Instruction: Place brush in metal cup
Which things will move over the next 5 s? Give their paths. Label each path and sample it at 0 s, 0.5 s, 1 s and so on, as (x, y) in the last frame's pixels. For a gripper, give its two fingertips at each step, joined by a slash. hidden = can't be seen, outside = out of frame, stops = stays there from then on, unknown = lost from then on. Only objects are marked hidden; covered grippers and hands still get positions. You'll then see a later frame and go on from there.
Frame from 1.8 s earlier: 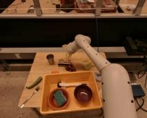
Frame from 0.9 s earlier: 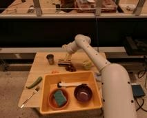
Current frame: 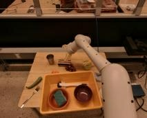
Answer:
robot's right gripper: (65, 59)/(63, 47) (64, 59)/(62, 47) (64, 60)/(61, 45) (69, 68)/(66, 53) (79, 76)/(77, 60) (79, 77)/(76, 61) (75, 77)/(72, 62) (72, 79)/(70, 68) (73, 82)/(71, 71) (73, 86)/(71, 76) (73, 87)/(69, 77)

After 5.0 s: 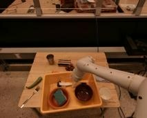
white dish brush with black bristles: (71, 84) (71, 83) (71, 84) (71, 82) (69, 78) (66, 69) (63, 62) (61, 58) (59, 57) stops
robot's right gripper: (73, 87)/(69, 77) (72, 88)/(68, 79) (71, 87)/(69, 81) (70, 86)/(69, 82) (69, 79)/(68, 77) (65, 71)/(64, 68) (62, 62)/(62, 60) (60, 59)/(60, 56) (57, 58)/(57, 55) (56, 56)/(56, 54) (57, 57)/(57, 54)

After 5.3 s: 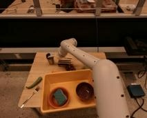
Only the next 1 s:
robot's right gripper: (57, 57)/(58, 55) (56, 61)/(57, 53) (56, 62)/(56, 52)

